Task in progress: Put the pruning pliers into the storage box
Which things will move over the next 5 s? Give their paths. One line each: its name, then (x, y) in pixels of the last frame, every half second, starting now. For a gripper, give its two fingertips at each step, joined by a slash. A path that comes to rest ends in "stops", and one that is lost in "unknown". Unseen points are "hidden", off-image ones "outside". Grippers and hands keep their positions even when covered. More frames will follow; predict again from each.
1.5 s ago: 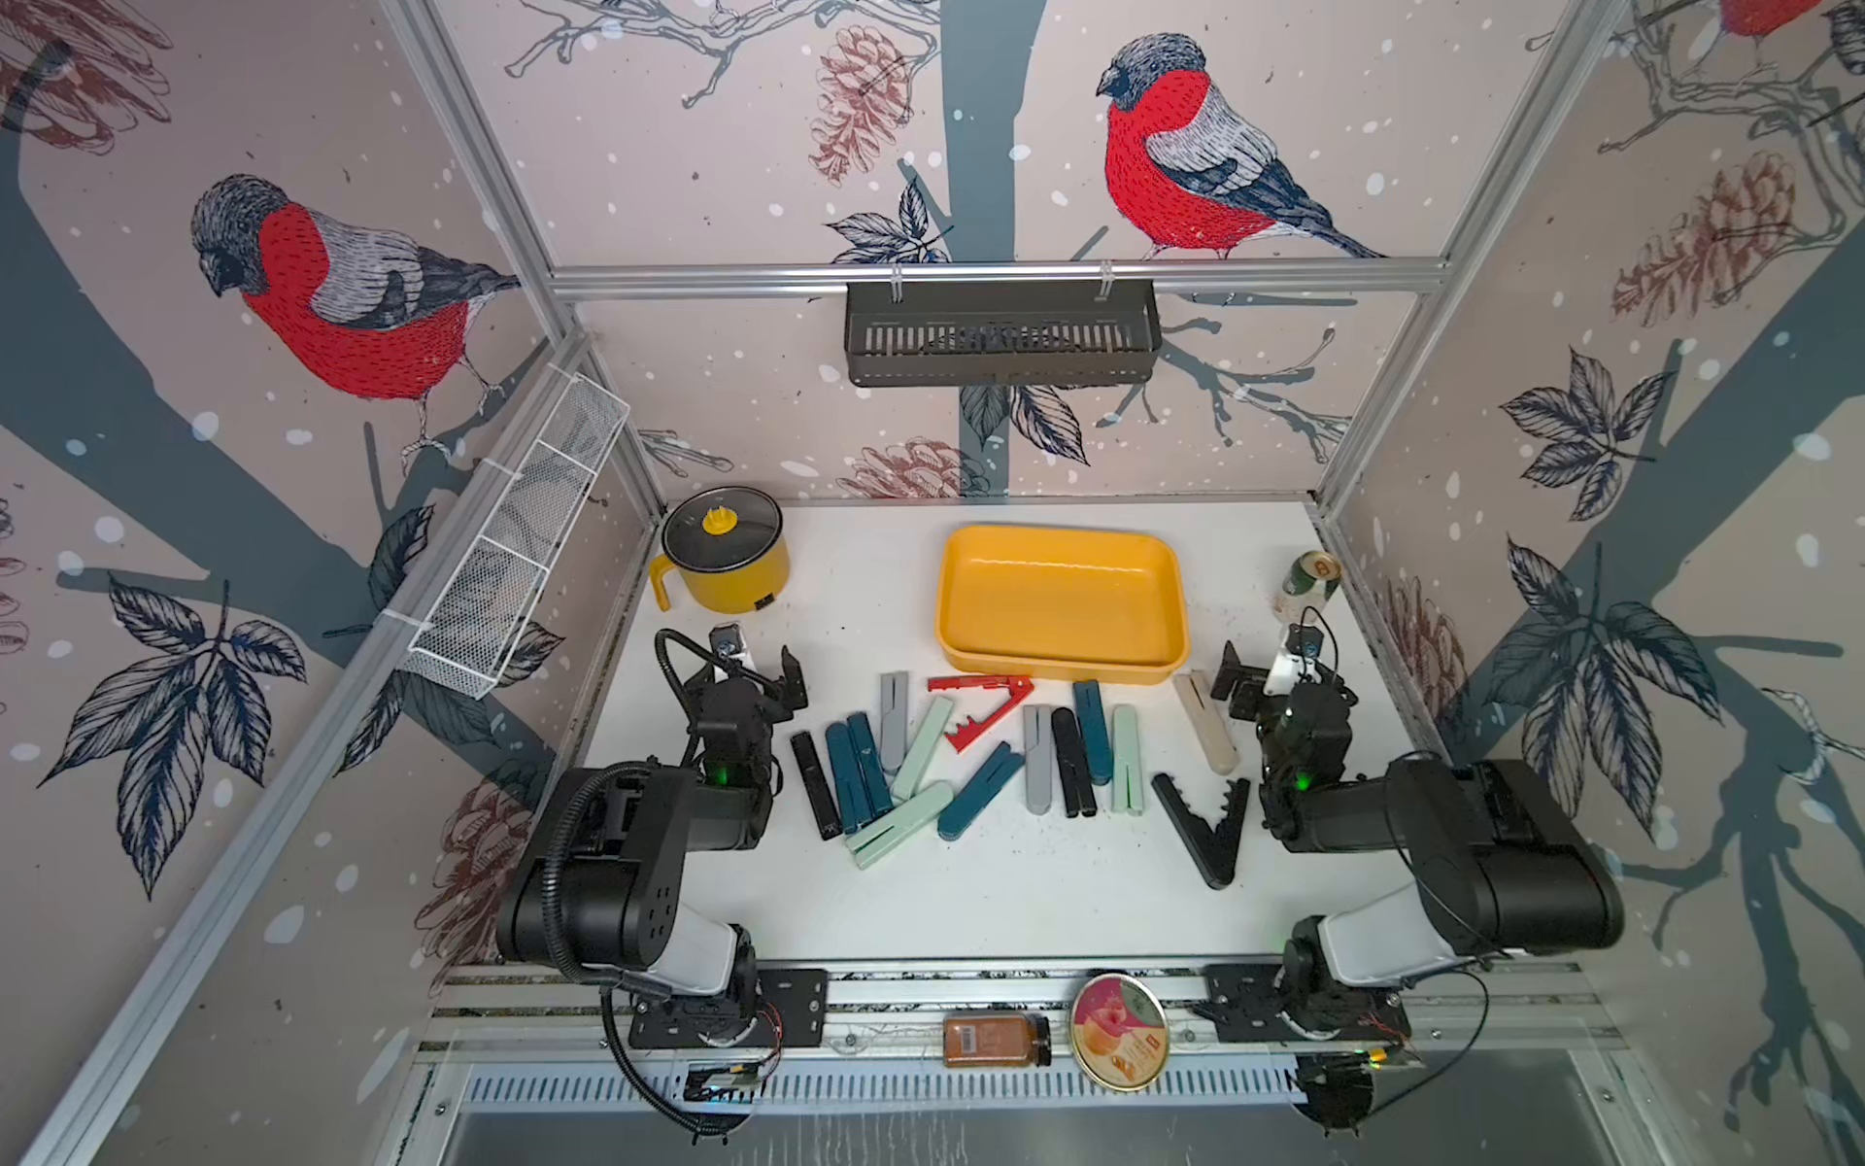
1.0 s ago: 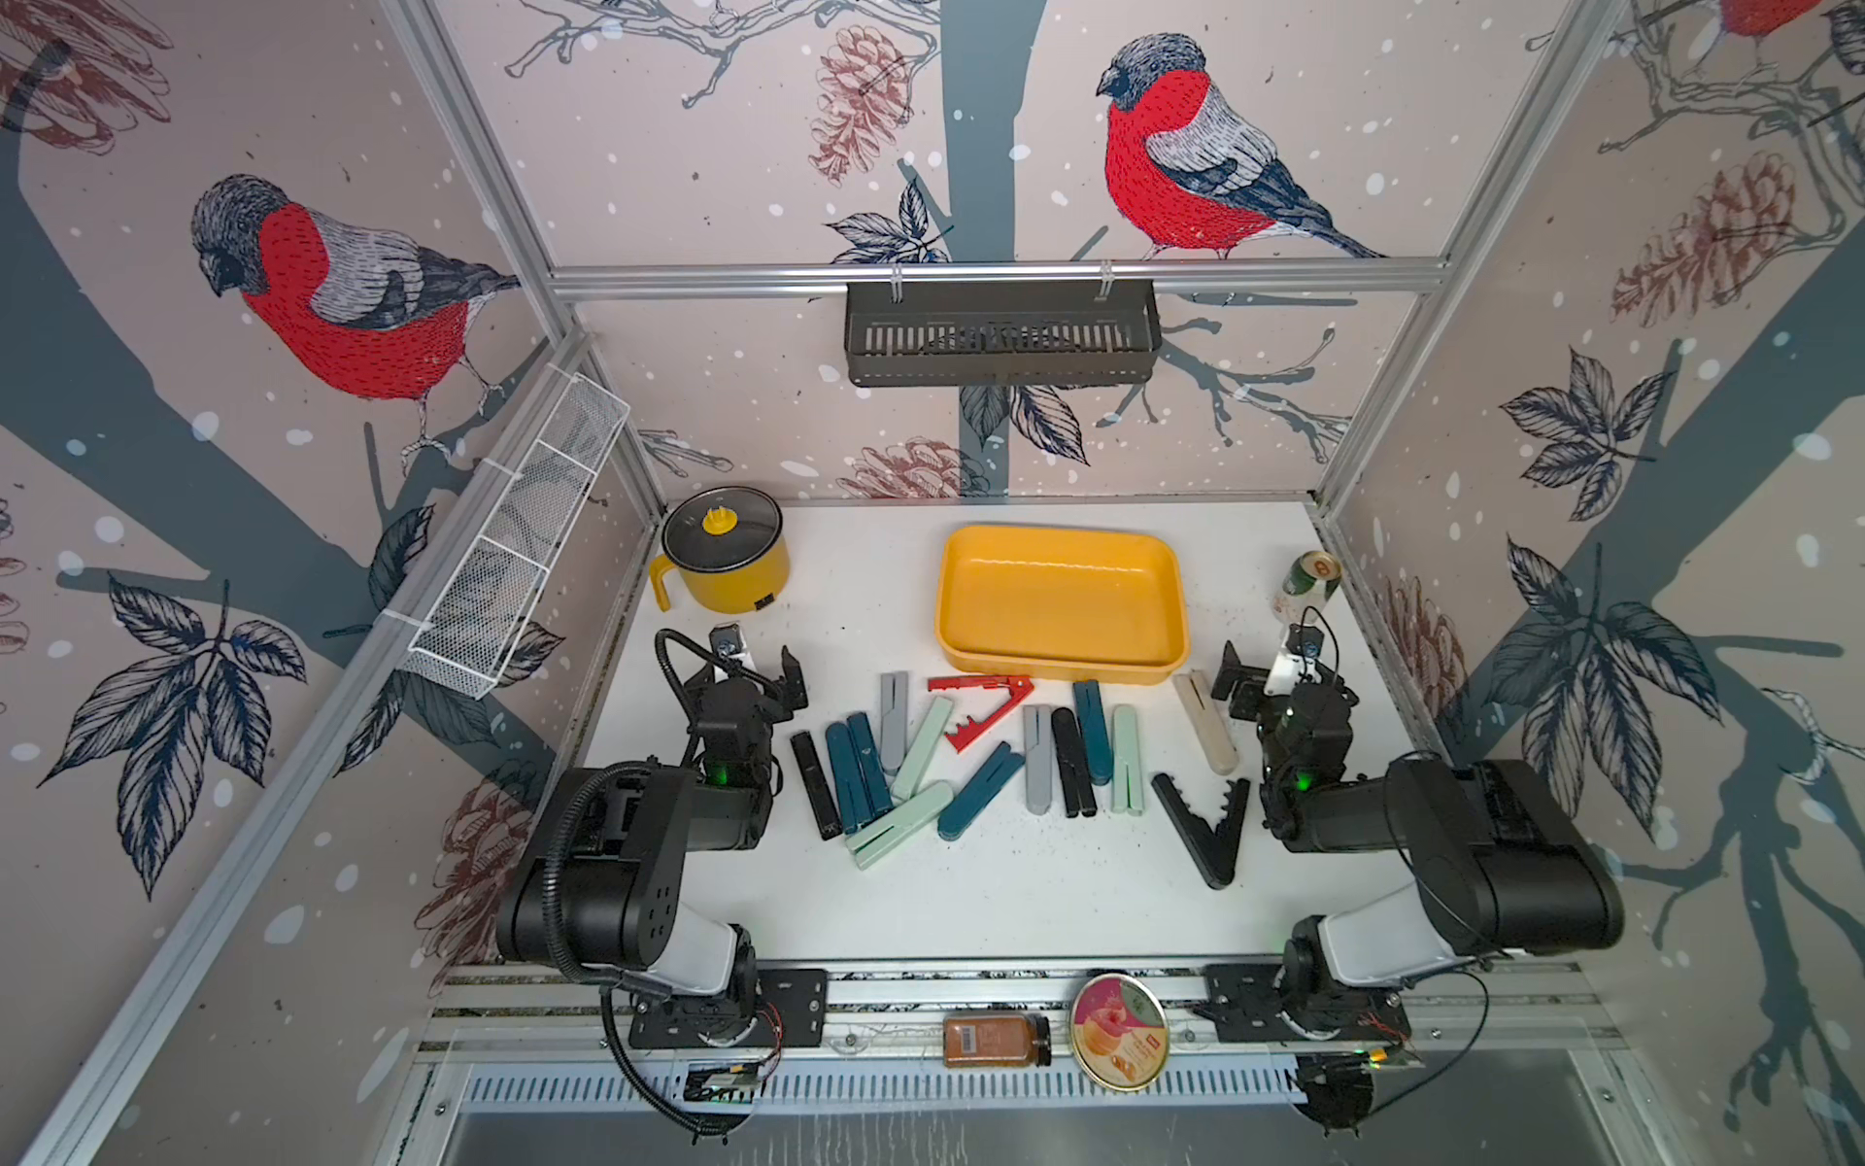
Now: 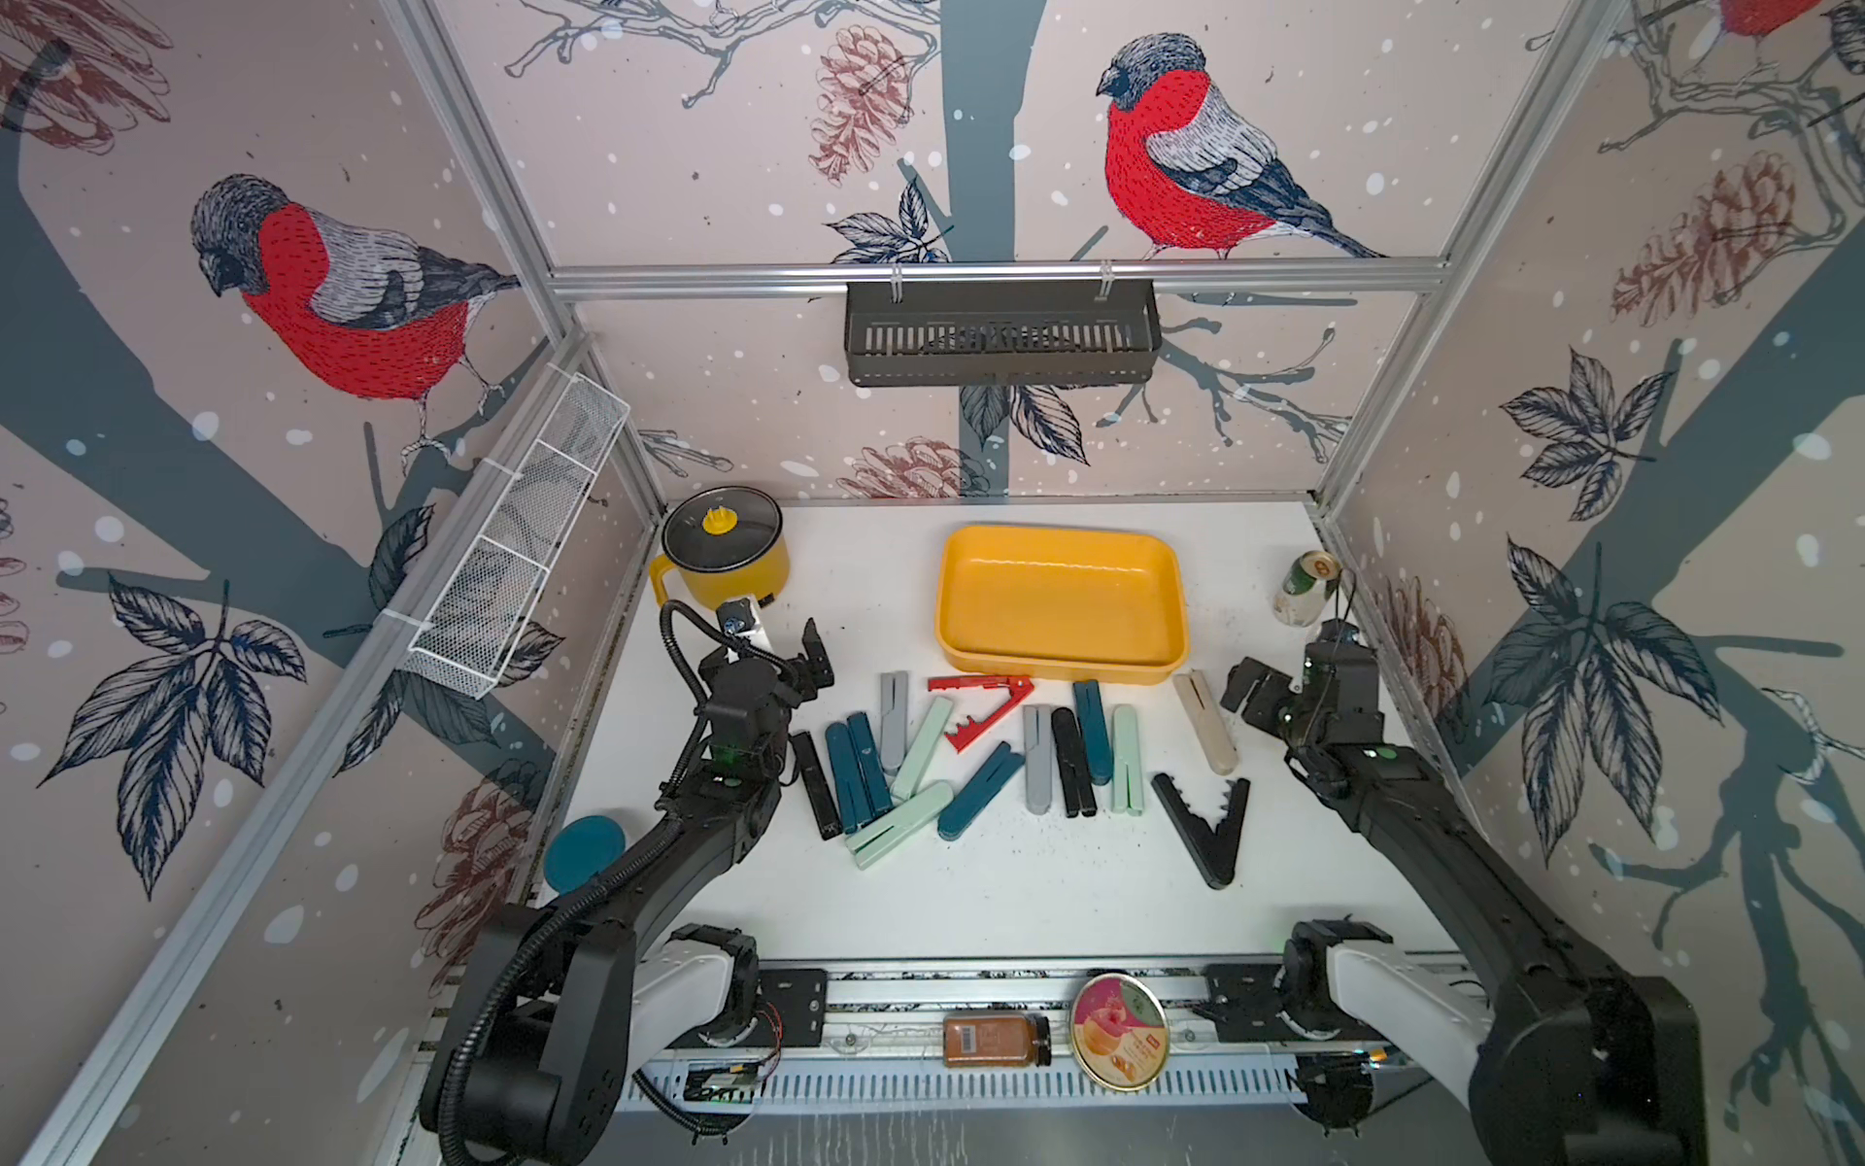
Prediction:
robot's right gripper: (1233, 675)/(1300, 707) (1195, 762)/(1261, 800) (1179, 785)/(1247, 819) (1169, 794)/(1237, 826) (1171, 800)/(1243, 829) (1202, 794)/(1251, 820) (1216, 802)/(1246, 822) (1197, 804)/(1248, 839) (1210, 784)/(1274, 836) (1223, 796)/(1259, 825) (1219, 807)/(1238, 822)

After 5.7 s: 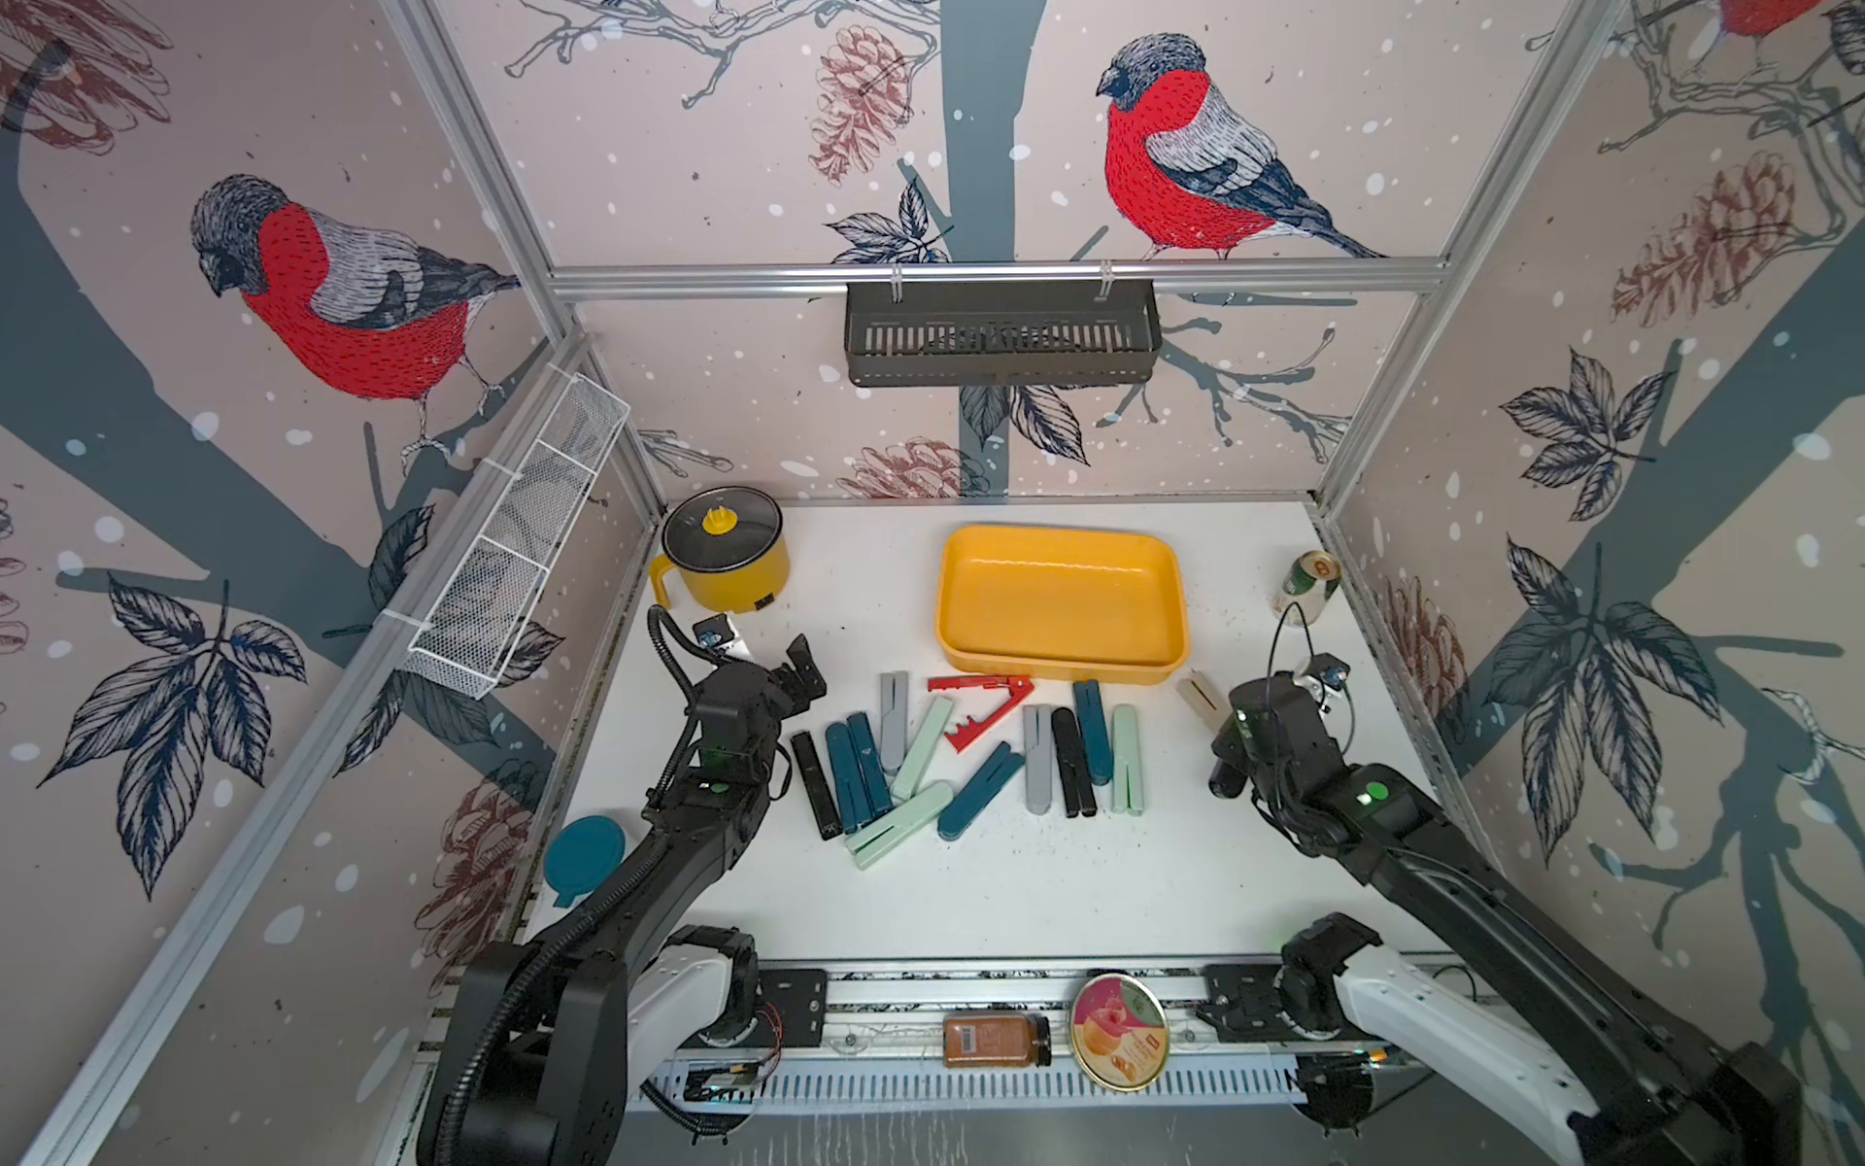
black pruning pliers: (1233, 749) (1199, 635) (1157, 599) (1148, 604) (1147, 610) (1145, 615) (1143, 615) (1140, 615) (1135, 613) stops
robot's right gripper: (1241, 714)/(1261, 726) (1188, 604)/(1209, 609) (1138, 578)/(1158, 580) (1131, 591)/(1150, 592) (1129, 606)/(1150, 607) (1124, 607)/(1156, 608) (1126, 605)/(1143, 606) (1121, 603)/(1147, 604) (1116, 604)/(1149, 606) (1093, 605)/(1148, 608) (1087, 593)/(1145, 598)

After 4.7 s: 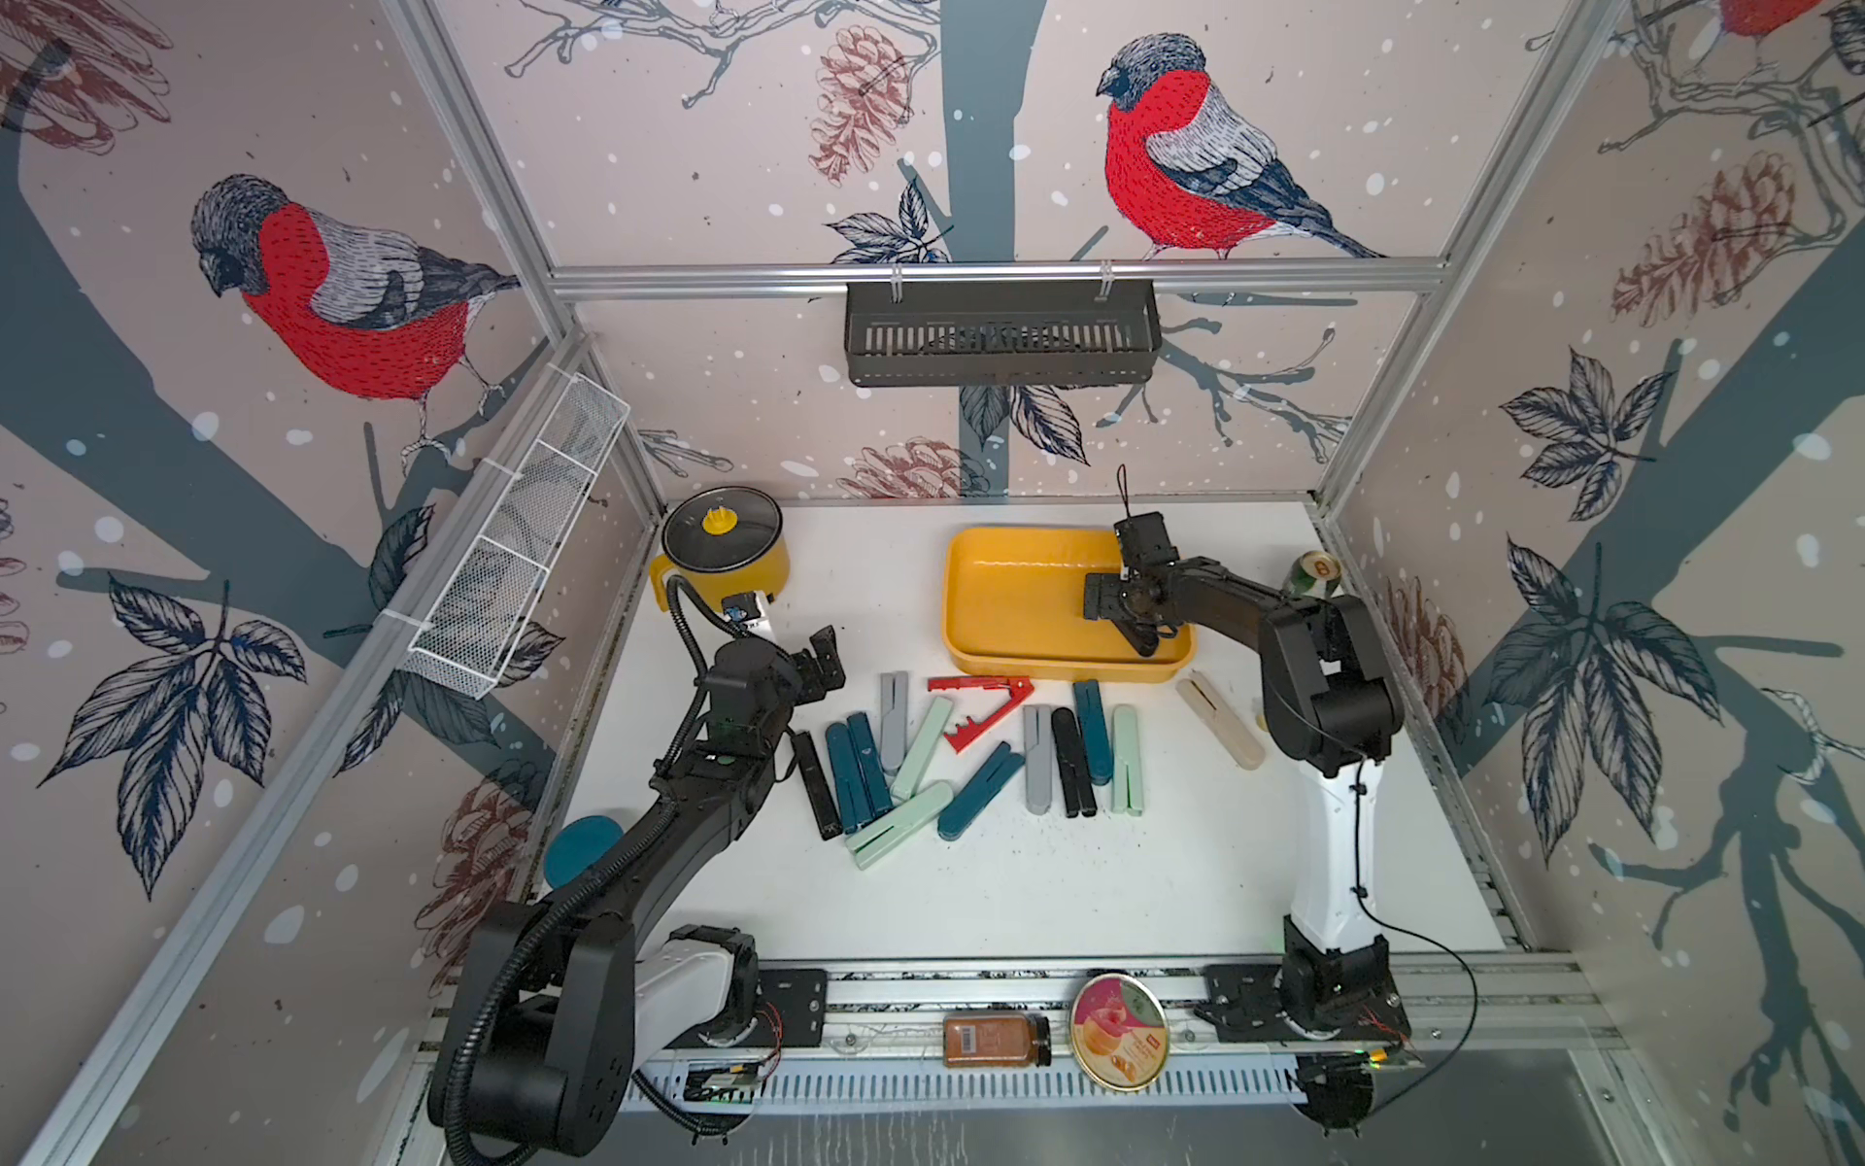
black pruning pliers: (1128, 609) (1118, 606) (1107, 603) (1093, 600) (1078, 598) stops
robot's left gripper: (764, 647)/(829, 631) (763, 646)/(829, 630) (775, 646)/(839, 630) (879, 608)/(927, 600) (937, 607)/(976, 598) (939, 613)/(978, 604) (943, 606)/(982, 597) (947, 607)/(982, 598) (967, 613)/(995, 605) (958, 609)/(993, 600) (950, 608)/(985, 599)
robot's right gripper: (1090, 602)/(1150, 607) (1077, 590)/(1129, 592) (1086, 598)/(1104, 600) (1068, 585)/(1086, 591) (1036, 574)/(1081, 590) (1038, 599)/(1088, 602) (1047, 587)/(1100, 589) (1060, 592)/(1078, 592) (1057, 587)/(1077, 590) (1041, 588)/(1099, 598) (1048, 601)/(1100, 604)

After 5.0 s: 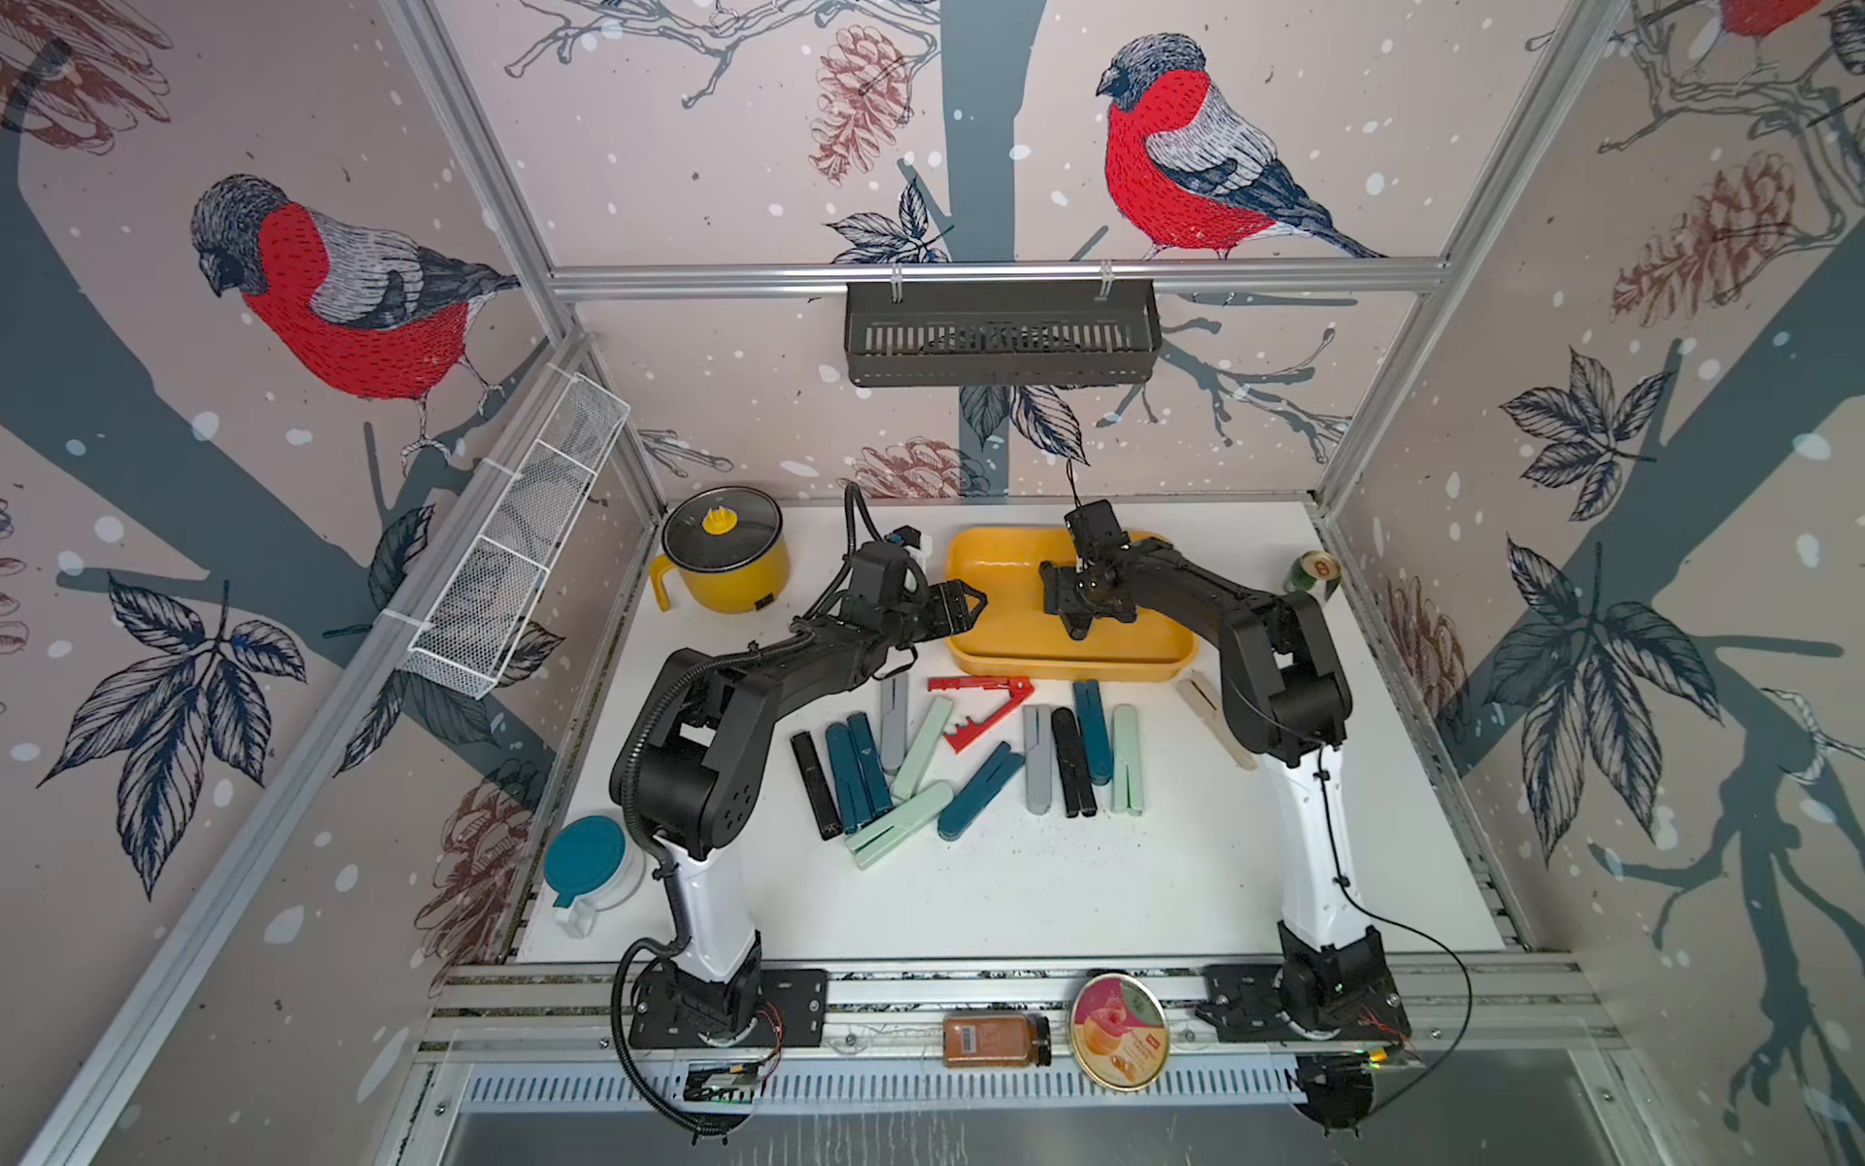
robot's right gripper: (1048, 601)/(1100, 605) (1070, 603)/(1088, 604) (1045, 593)/(1069, 596) (1017, 586)/(1062, 596) (1036, 590)/(1095, 598) (1070, 590)/(1134, 597) (1166, 649)/(1238, 656) (1180, 705)/(1252, 718) (1155, 719)/(1217, 730) (1169, 717)/(1212, 727) (1180, 719)/(1207, 725)

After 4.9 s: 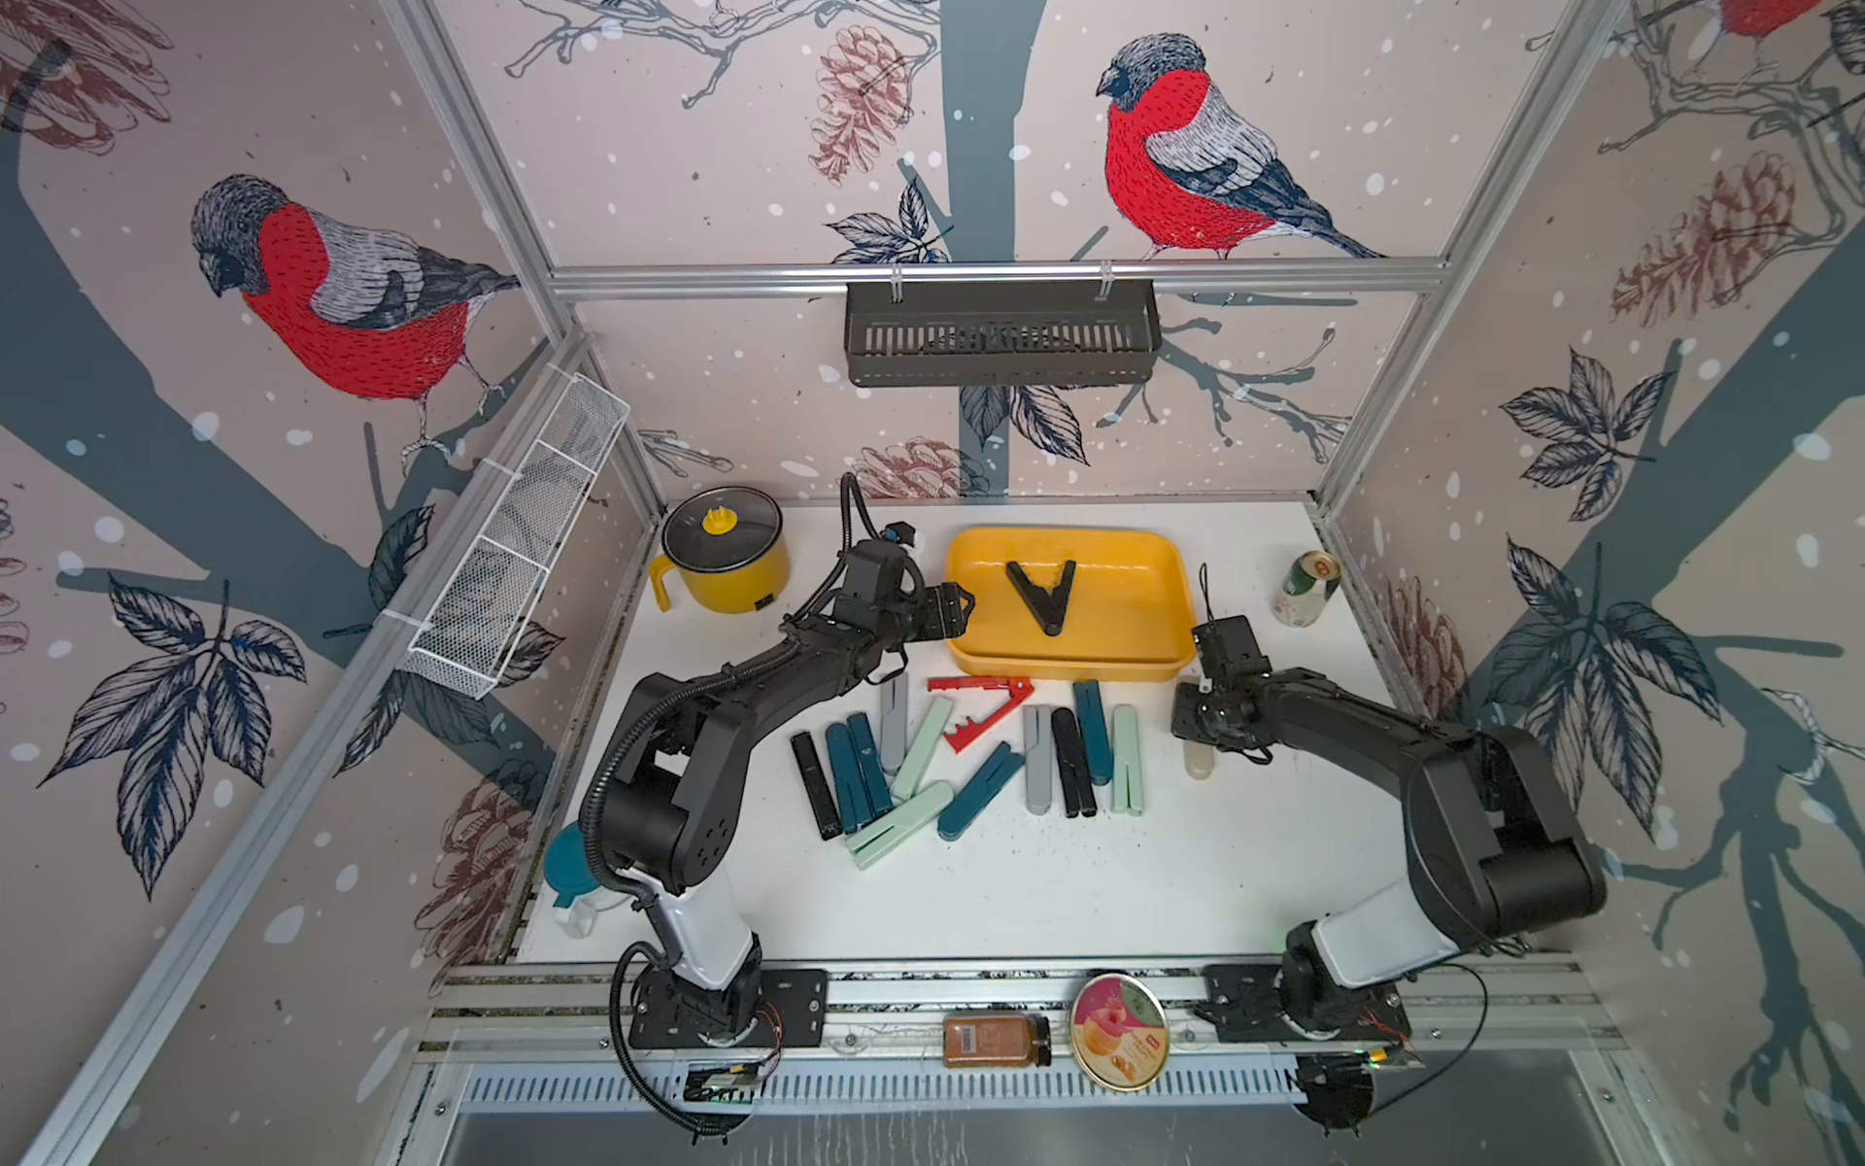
beige pruning pliers: (1195, 726) (1201, 720) (1219, 673) (1177, 604) (1135, 588) (1129, 599) (1134, 602) stops
robot's right gripper: (1179, 720)/(1207, 726) (1186, 715)/(1208, 721) (1222, 684)/(1245, 692) (1152, 569)/(1173, 574) (1113, 588)/(1139, 592) (1111, 608)/(1136, 611) (1124, 604)/(1143, 607) (1124, 592)/(1161, 597) (1105, 583)/(1141, 587) (1105, 582)/(1159, 588) (1140, 658)/(1197, 668)

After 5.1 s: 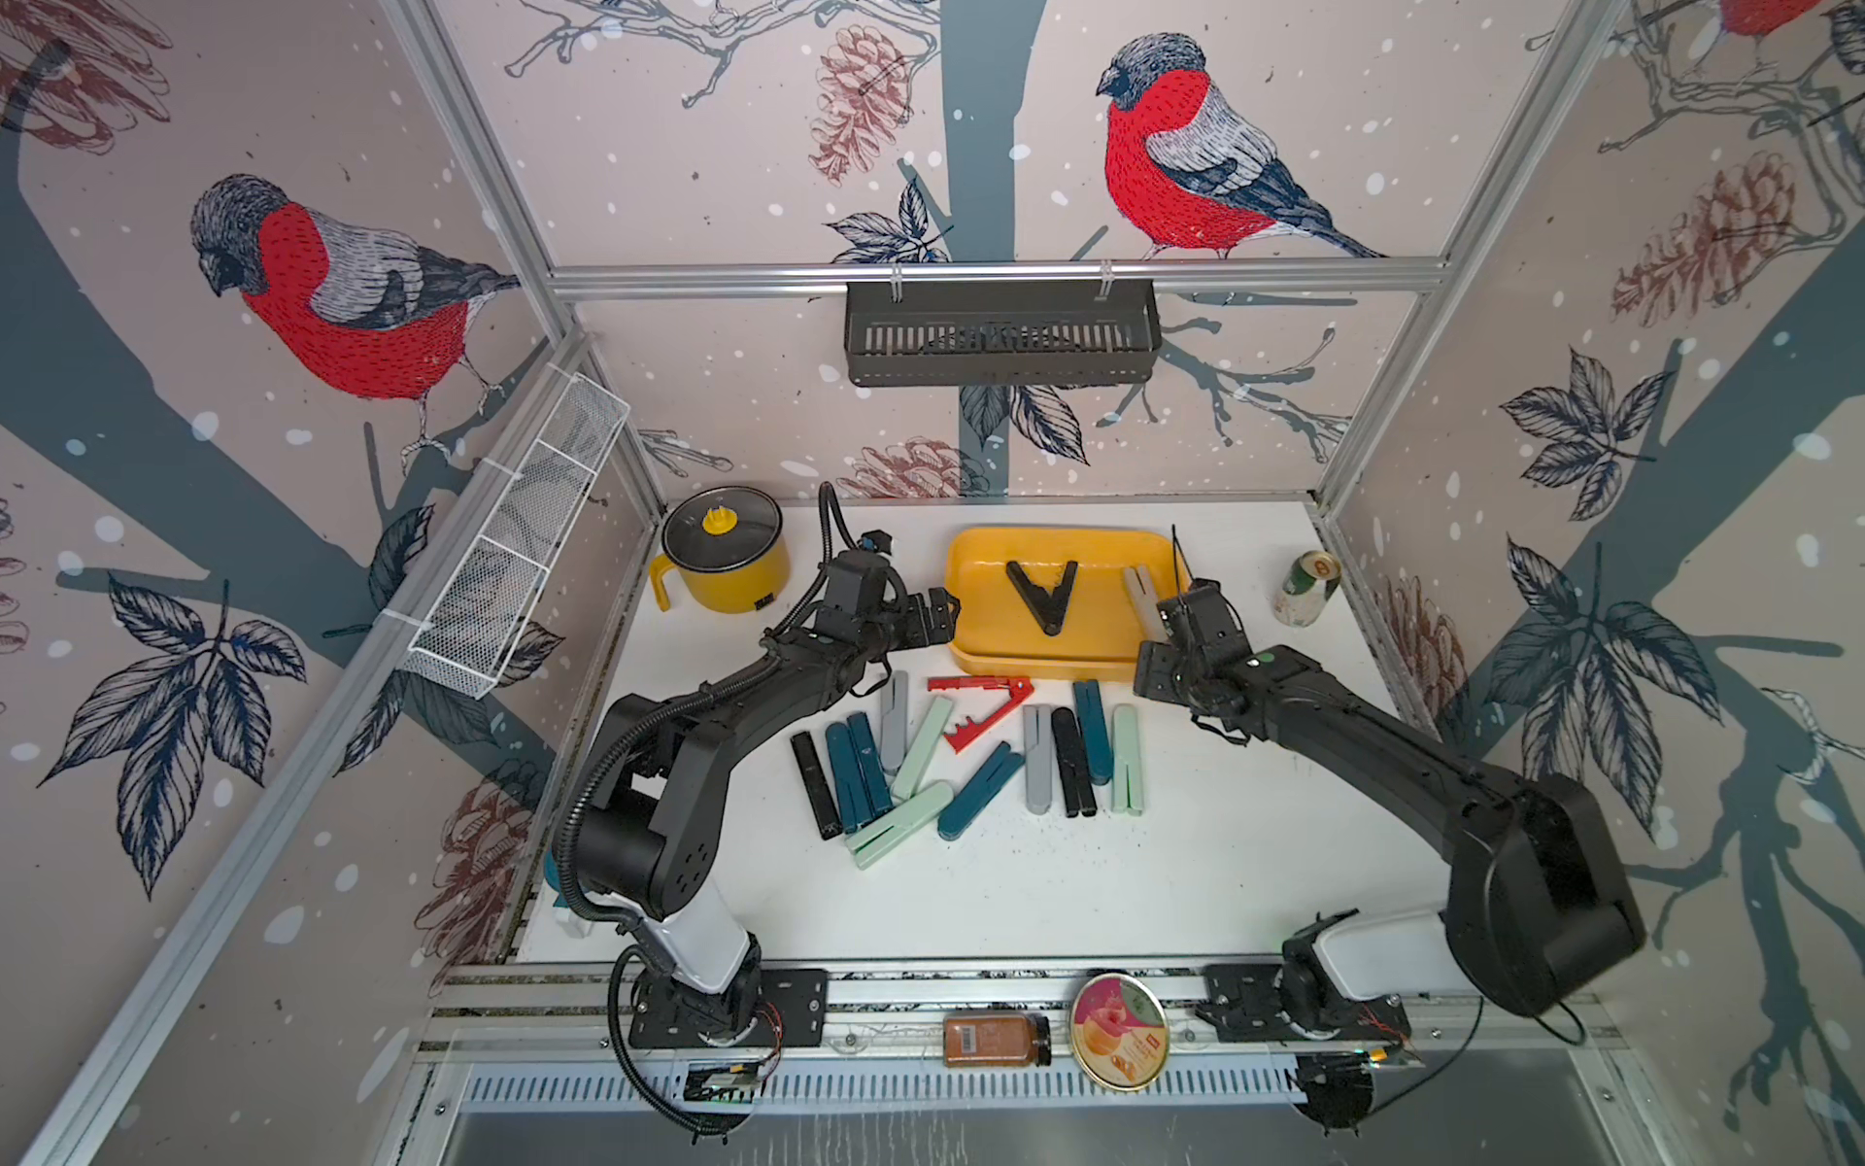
mint green pruning pliers: (1128, 758) (1128, 758) (1128, 758) (1147, 761) (1154, 755) (1162, 722) (1145, 644) (1129, 598) (1116, 607) stops
robot's right gripper: (1145, 668)/(1202, 679) (1118, 738)/(1169, 747) (1116, 748)/(1157, 755) (1127, 753)/(1163, 759) (1137, 742)/(1160, 746) (1145, 705)/(1168, 710) (1138, 635)/(1161, 639) (1103, 567)/(1124, 569) (1096, 595)/(1116, 595) (1098, 609)/(1120, 608) (1092, 581)/(1126, 582)

